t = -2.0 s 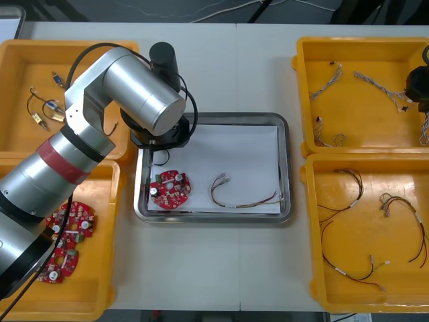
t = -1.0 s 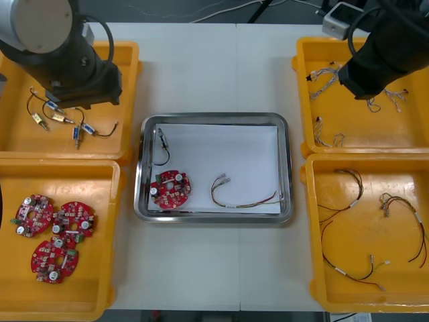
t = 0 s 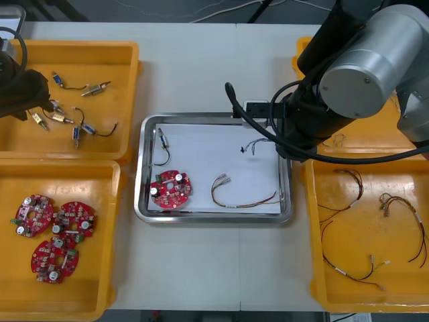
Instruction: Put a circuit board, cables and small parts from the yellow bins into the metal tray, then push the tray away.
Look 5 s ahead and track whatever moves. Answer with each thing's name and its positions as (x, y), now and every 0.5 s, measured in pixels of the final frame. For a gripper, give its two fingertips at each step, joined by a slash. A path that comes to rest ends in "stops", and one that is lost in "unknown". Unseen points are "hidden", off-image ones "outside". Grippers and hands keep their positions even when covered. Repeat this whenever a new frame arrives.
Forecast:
grey twisted cable: (277, 144) (252, 149) (242, 149) stops
robot's left gripper: (51, 110)/(28, 118) (41, 101)/(19, 110) (33, 98)/(13, 110) (23, 101)/(4, 113) (18, 105)/outside (19, 101)/(0, 114) (31, 105)/(12, 117) (37, 108)/(19, 120) (39, 112)/(21, 123) (45, 118)/(27, 129) (41, 124)/(36, 127)
robot's right gripper: (278, 142)/(278, 142) (254, 150)/(254, 149) (241, 153)/(241, 152) (241, 162)/(243, 143) (244, 162)/(247, 143) (262, 145)/(273, 128) (291, 119)/(312, 110) (337, 129)/(361, 125) (373, 147)/(398, 144) (398, 169)/(425, 169) (403, 180)/outside

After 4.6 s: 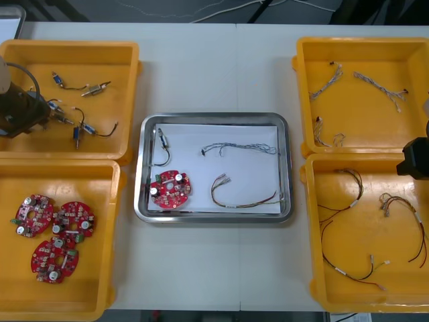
small yellow solenoid with wire: (36, 115) (36, 114) (35, 112) (41, 108) (49, 103) (50, 94) (49, 85) (70, 91) (119, 112) (157, 130) (175, 142)
small blue solenoid with wire: (51, 104) (53, 104) (55, 105) (62, 108) (71, 111) (76, 113) (77, 114) (76, 114) (76, 114) (76, 114) hidden
robot's left gripper: (45, 120)/(29, 130) (41, 124)/(36, 127) (44, 117)/(38, 120) (47, 113)/(41, 115) (57, 106)/(51, 109) (61, 96)/(54, 98) (54, 84)/(47, 86) (69, 92)/(63, 94) (127, 117)/(121, 118) (164, 136)/(158, 137) (185, 147)/(179, 148)
robot's right gripper: (399, 171)/(426, 172) (404, 183)/outside stops

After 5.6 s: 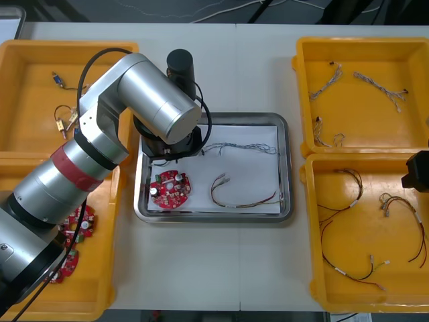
robot's left gripper: (181, 153)/(175, 153) (181, 151)/(175, 152) (188, 150)/(168, 153) (189, 150)/(168, 153) (181, 122)/(158, 126) (139, 107)/(115, 109) (79, 100)/(53, 99) (35, 124)/(9, 127) (21, 135)/outside (19, 139)/outside (19, 139)/outside
robot's right gripper: (405, 185)/outside (405, 185)/outside (405, 185)/outside (405, 185)/outside (394, 181)/(420, 182) (361, 178)/(386, 175) (305, 184)/(327, 174) (256, 197)/(269, 177) (226, 210)/(230, 187) (217, 228)/(217, 205) (211, 235)/(211, 213)

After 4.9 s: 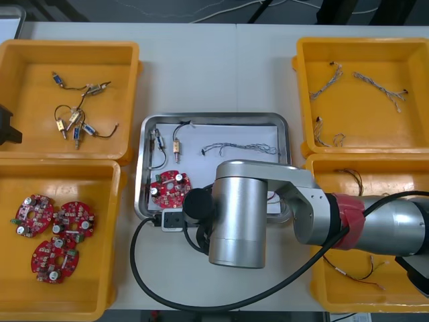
grey twisted cable: (240, 148) (240, 147) (238, 143) (238, 127) (242, 109) (241, 93) (241, 80) (241, 68) (241, 62) (241, 56) (241, 51)
small yellow solenoid with wire: (176, 144) (176, 143) (175, 140) (176, 124) (182, 105) (183, 88) (184, 76) (185, 66) (186, 59) (186, 53) (187, 46)
small silver solenoid with wire: (160, 146) (160, 145) (159, 142) (160, 127) (166, 107) (167, 91) (167, 79) (169, 69) (170, 62) (171, 56) (172, 49)
metal tray: (213, 168) (213, 167) (212, 162) (214, 144) (218, 124) (218, 106) (218, 92) (221, 80) (220, 73) (220, 68) (219, 63)
round red circuit board: (170, 189) (170, 189) (169, 184) (170, 167) (175, 145) (175, 127) (177, 114) (180, 103) (181, 96) (181, 89) (181, 82)
red and black cable: (240, 195) (240, 195) (239, 189) (240, 170) (243, 149) (242, 131) (243, 116) (244, 103) hidden hidden hidden
robot's right gripper: (213, 235)/(213, 212) (212, 233)/(212, 213) (210, 219)/(210, 212) (212, 198)/(212, 192) (216, 174)/(216, 169) (215, 155)/(216, 149) (216, 140)/(216, 135) (219, 126)/(219, 121) (222, 112)/(222, 107) (218, 103)/(219, 98) (213, 109)/(214, 90)

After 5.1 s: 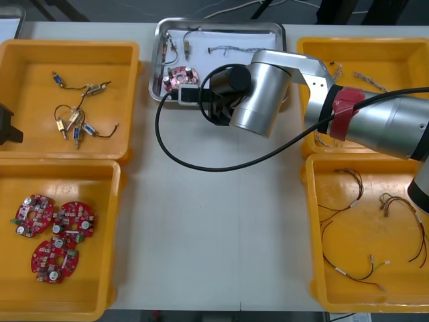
robot's right gripper: (213, 110)/(214, 89) (218, 120)/(219, 100) (226, 126)/(230, 105) (261, 133)/(275, 114) (325, 151)/(346, 139) (388, 167)/(414, 164) (420, 184)/outside (402, 182)/(428, 184) (402, 179)/(428, 181) (398, 179)/(424, 180) (397, 179)/(423, 180)

